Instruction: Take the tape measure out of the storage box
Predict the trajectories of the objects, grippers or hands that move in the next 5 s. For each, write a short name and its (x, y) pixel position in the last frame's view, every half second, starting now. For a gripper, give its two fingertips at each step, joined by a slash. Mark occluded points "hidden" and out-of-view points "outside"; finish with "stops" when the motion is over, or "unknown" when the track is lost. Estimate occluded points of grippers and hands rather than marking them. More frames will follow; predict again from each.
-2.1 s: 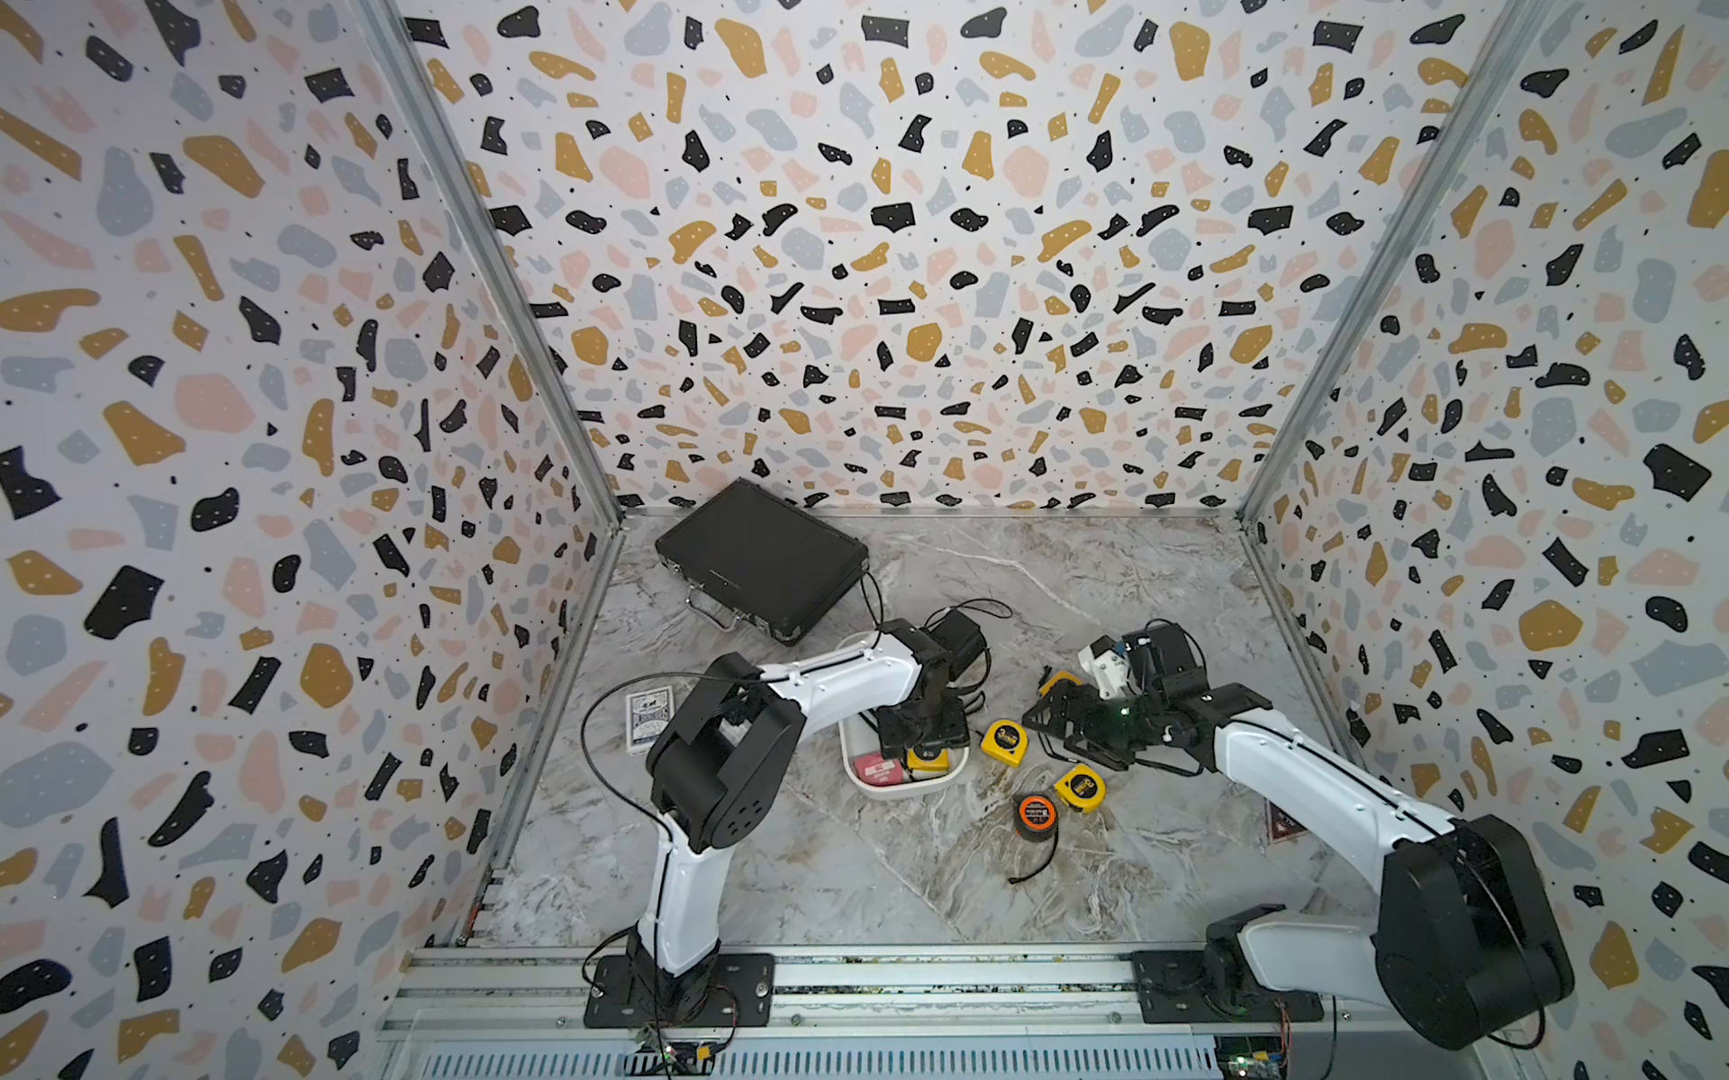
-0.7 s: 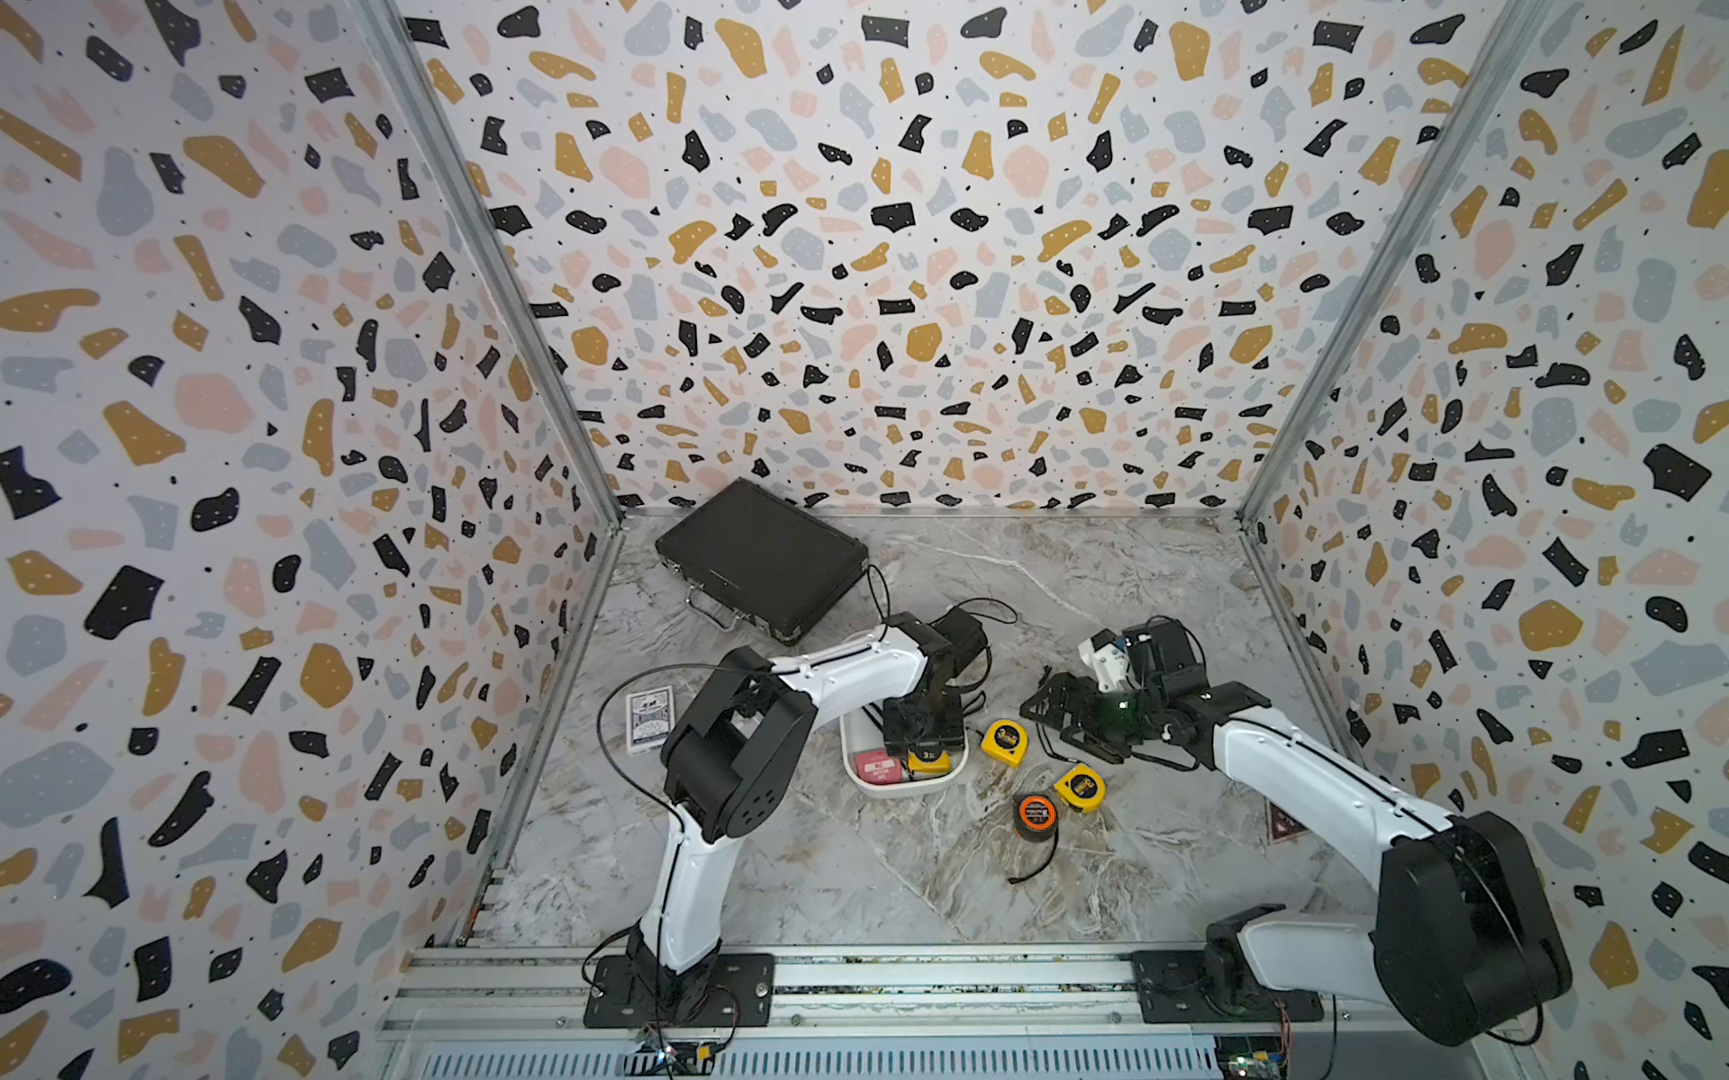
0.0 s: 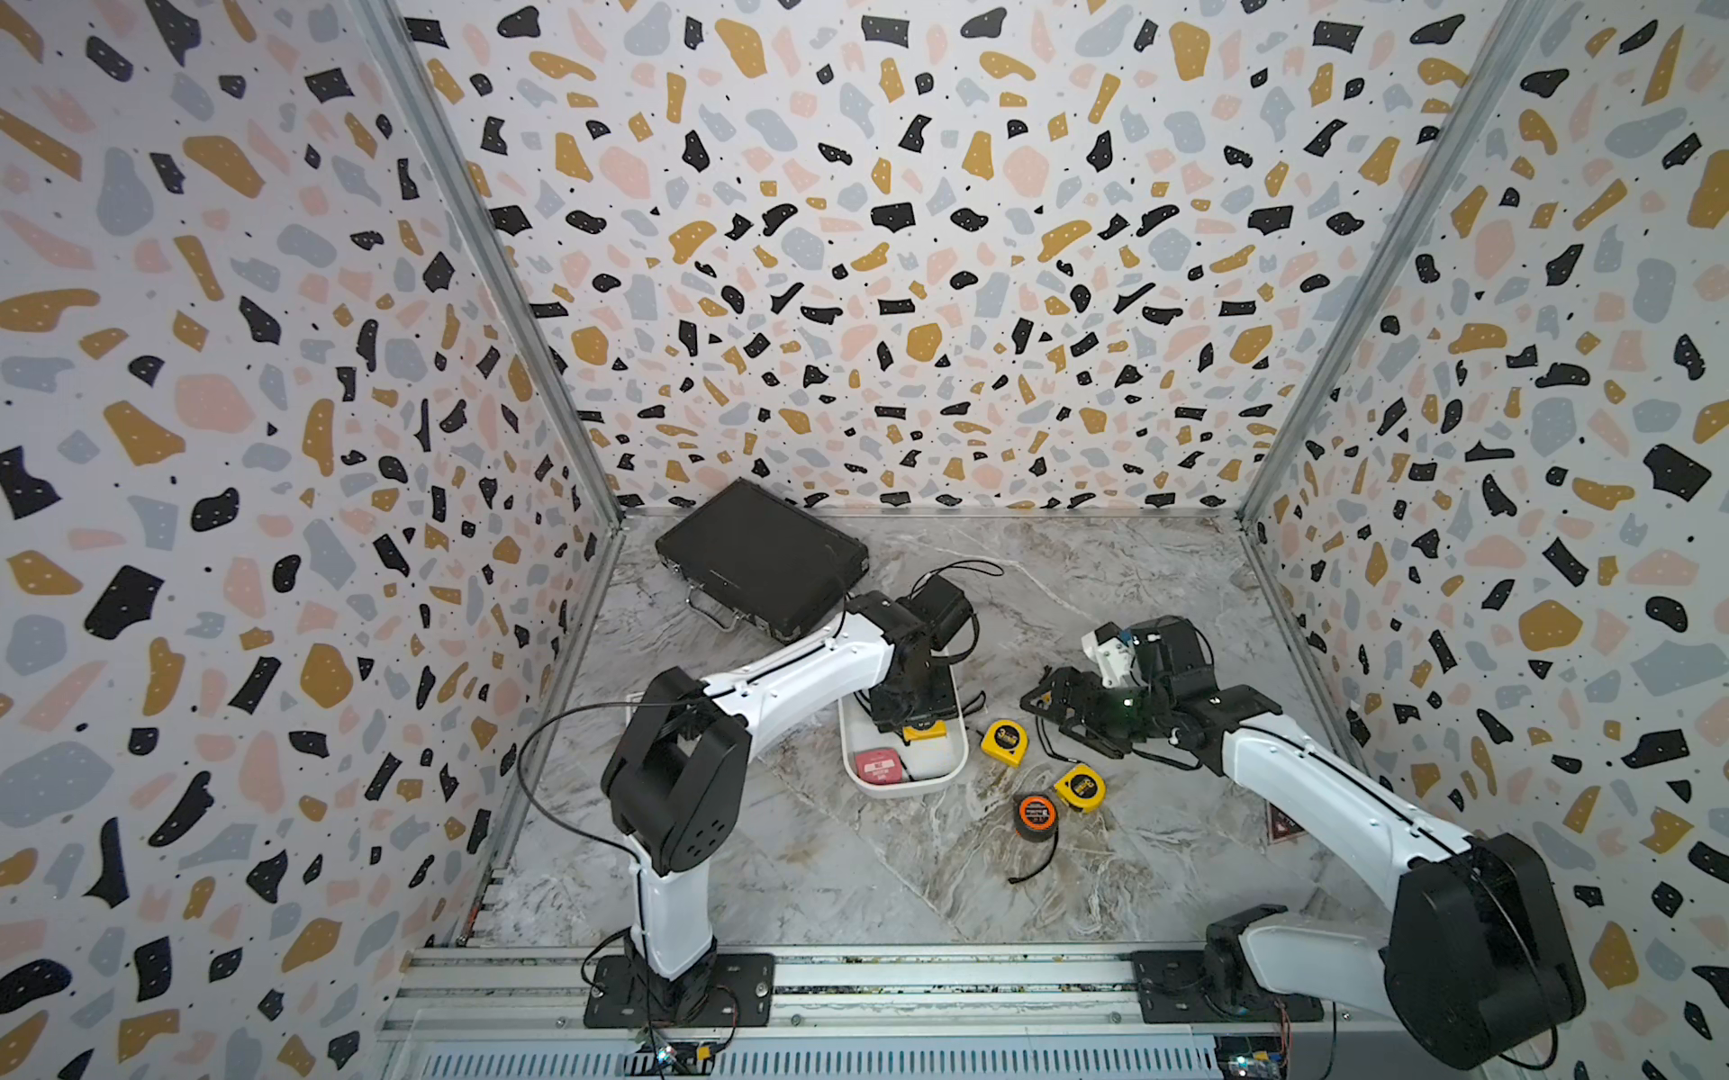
yellow tape measure: (924, 724) (935, 694) (1016, 651) (1049, 663) (1060, 660) (1095, 674) (1107, 721) (1109, 737) (1109, 745) stops
left gripper: (897, 726)/(948, 718) (910, 702)/(959, 683) (994, 667)/(1035, 634) (1030, 676)/(1063, 642) (1039, 676)/(1074, 640) (1014, 686)/(1075, 631) (987, 698)/(1056, 640) (969, 708)/(1044, 650) (945, 715)/(1024, 664) (916, 724)/(1000, 680) (885, 735)/(967, 719)
right gripper: (1021, 713)/(1048, 678) (1024, 710)/(1048, 680) (1035, 694)/(1043, 667) (1044, 682)/(1060, 655) (1056, 676)/(1073, 649) (1092, 689)/(1109, 665) (1104, 735)/(1121, 710) (1106, 751)/(1122, 724) (1108, 758)/(1116, 728) stops

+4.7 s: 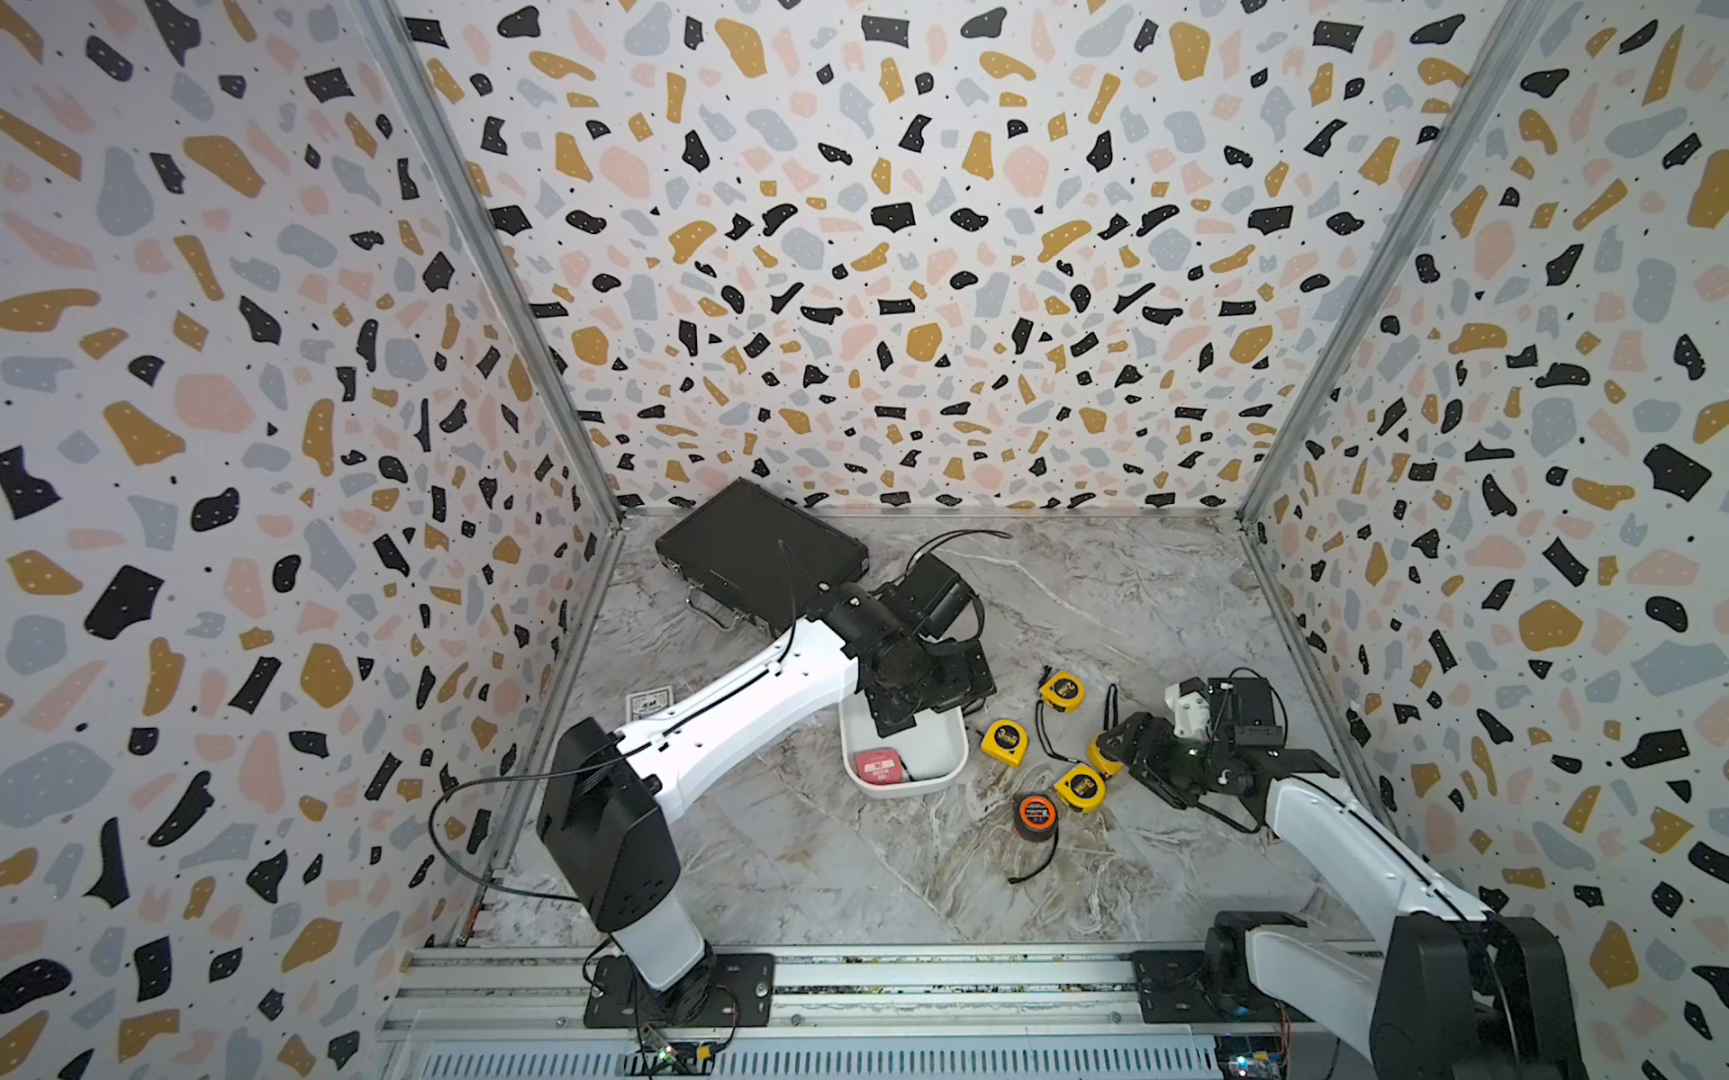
left gripper: (902, 729)/(983, 699) (873, 740)/(956, 732) (861, 748)/(943, 747) (851, 756)/(932, 758) (853, 758)/(929, 759) (854, 760)/(924, 761) stops
right gripper: (1118, 764)/(1108, 729) (1124, 756)/(1102, 721) (1117, 753)/(1094, 718) (1113, 748)/(1086, 713) (1111, 746)/(1084, 710) (1110, 745)/(1083, 707) (1109, 742)/(1082, 705) stops

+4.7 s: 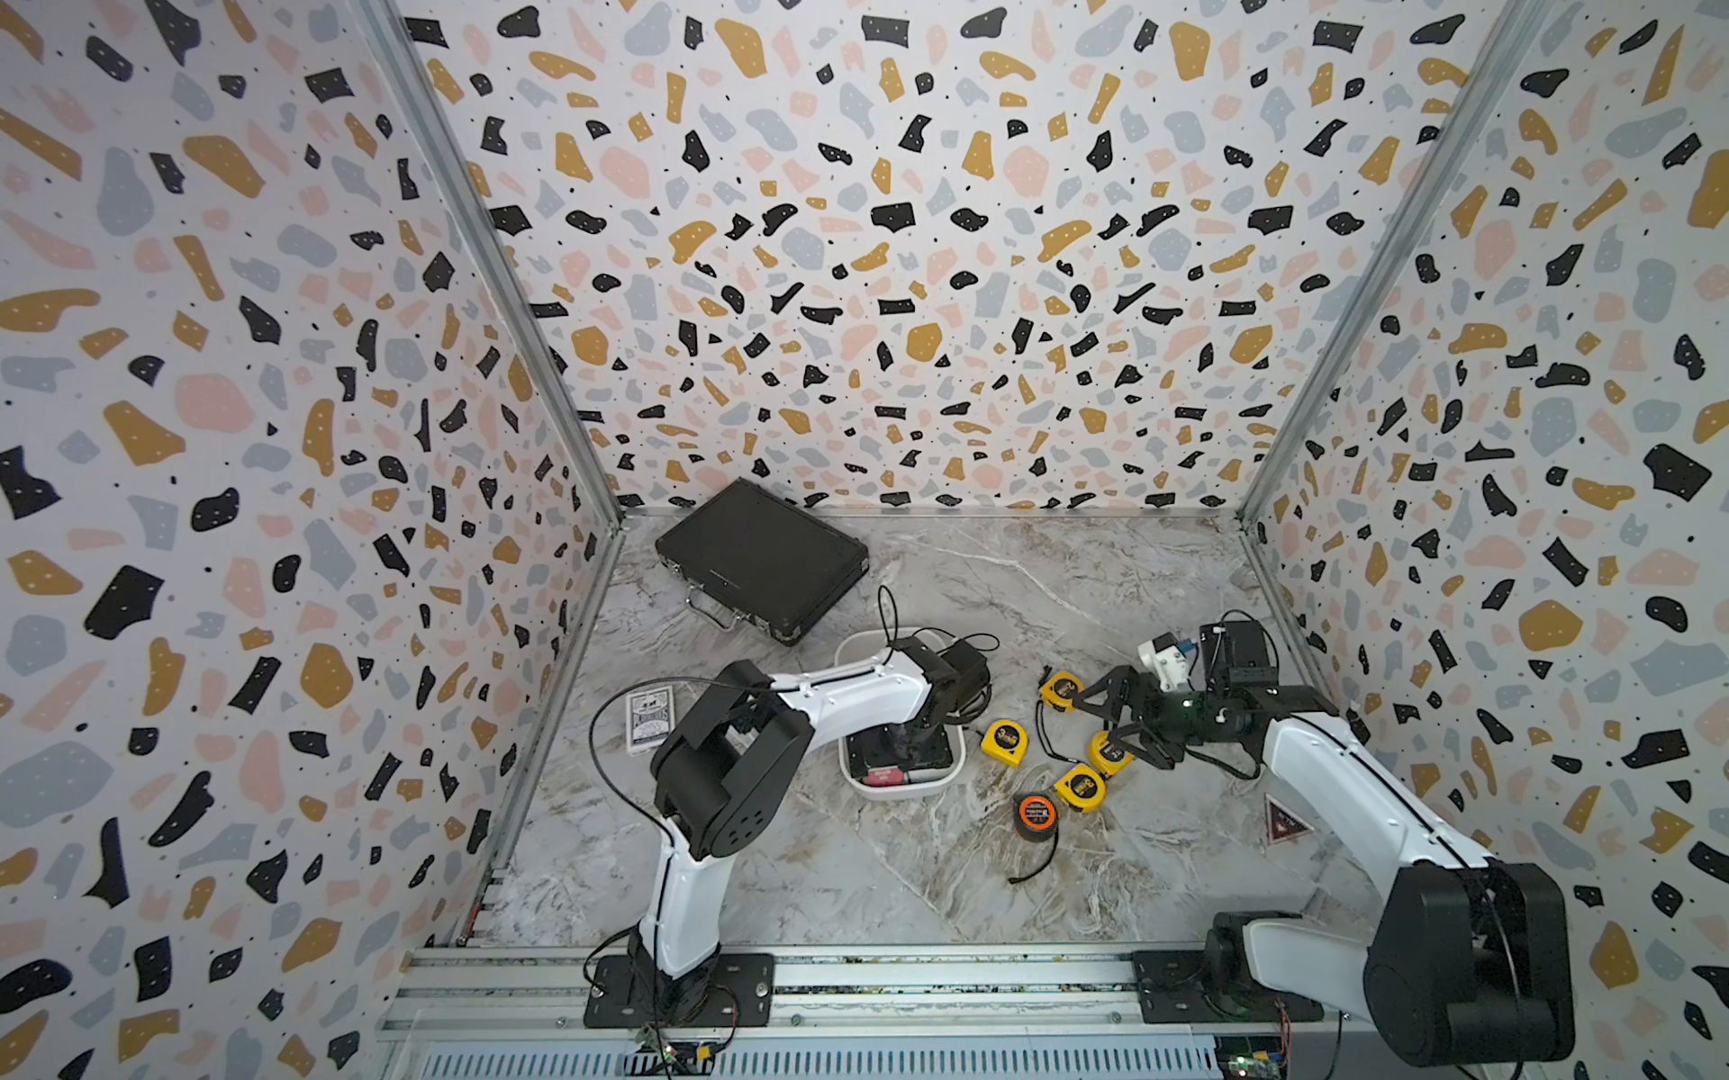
pink tape measure: (886, 772) (888, 772) (889, 772) (899, 770) (900, 769) (902, 753) (929, 705) (978, 678) (1008, 685) (1035, 680) (1080, 669)
left gripper: (856, 767)/(916, 769) (859, 767)/(916, 769) (859, 767)/(916, 769) (874, 764)/(926, 767) (875, 764)/(927, 767) (875, 751)/(929, 745) (902, 713)/(954, 694) (956, 691)/(1000, 664) (983, 699)/(1026, 666) (991, 698)/(1040, 657) (964, 705)/(1032, 648)
right gripper: (1108, 737)/(1078, 697) (1106, 735)/(1076, 694) (1105, 734)/(1073, 694) (1102, 732)/(1070, 691) (1097, 727)/(1062, 686) (1083, 718)/(1048, 683) (1043, 740)/(1019, 710) (1029, 721)/(1005, 688) (1024, 709)/(1015, 677) (1033, 700)/(1034, 671) (1082, 692)/(1078, 666)

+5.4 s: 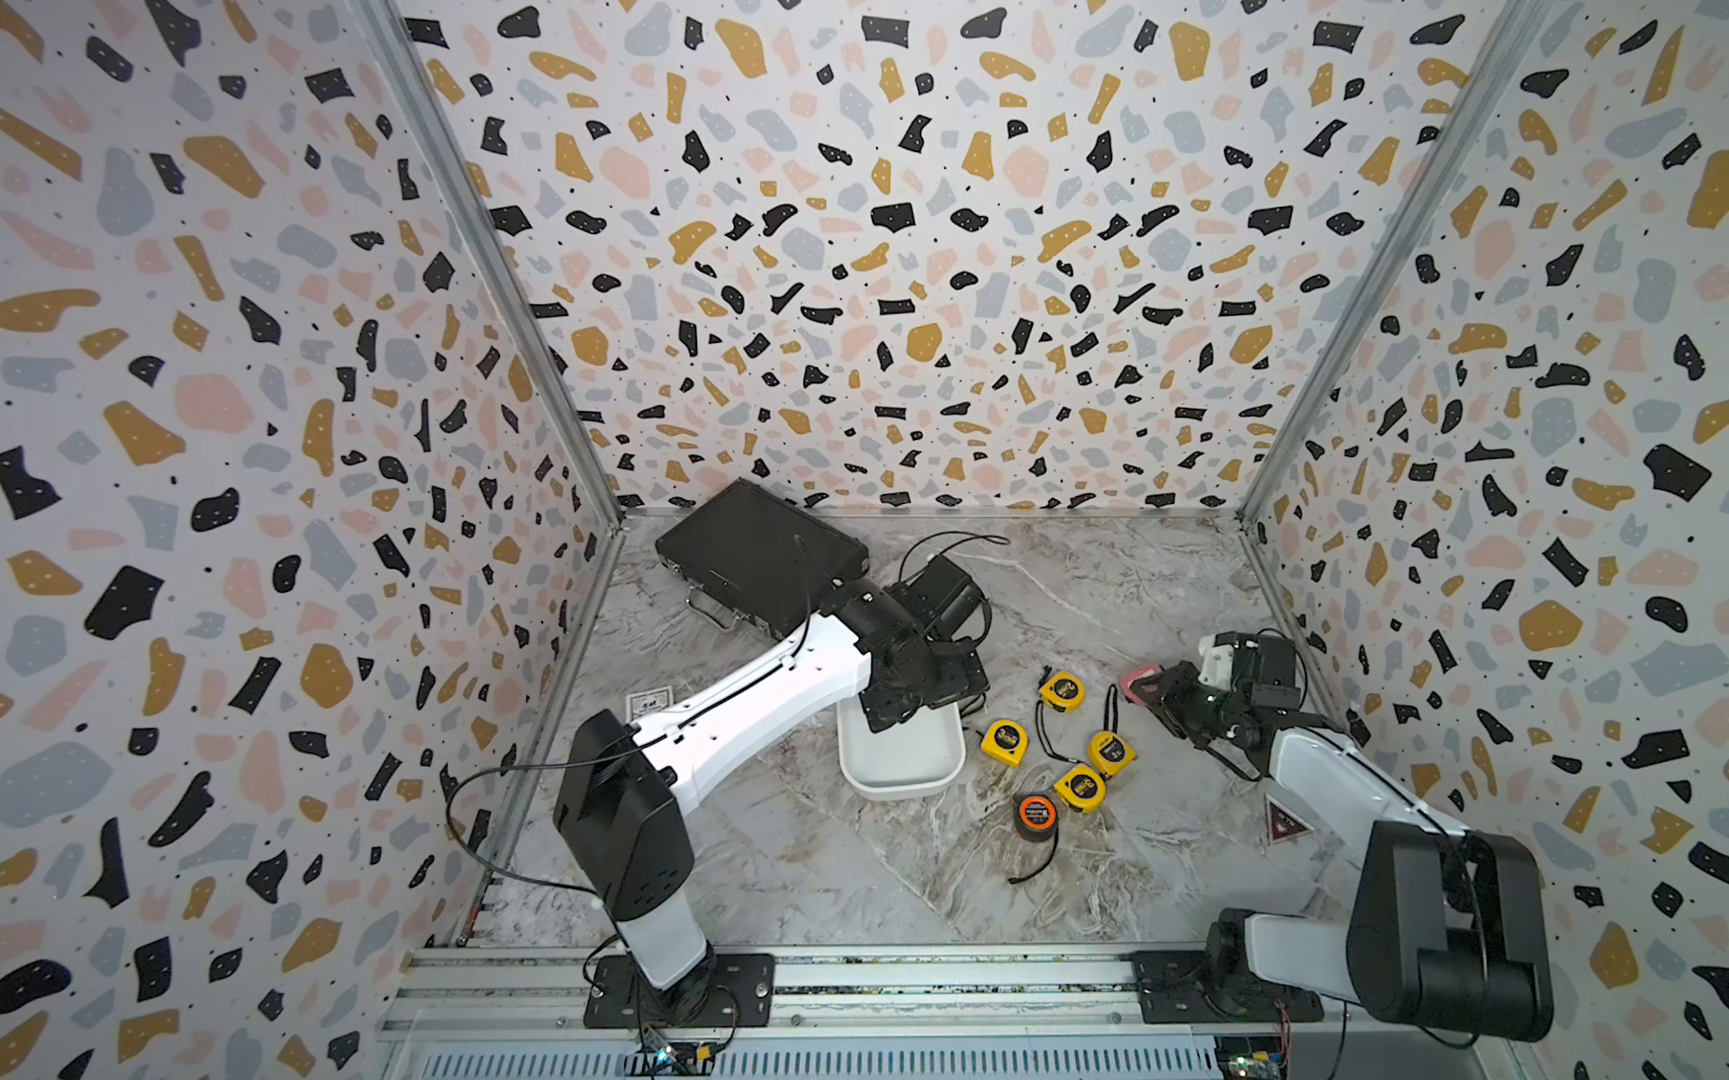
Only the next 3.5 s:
left gripper: (889, 726)/(978, 697) (854, 732)/(951, 710) (842, 730)/(932, 710) (817, 724)/(880, 708) (756, 718)/(813, 713) (679, 704)/(757, 704) stops

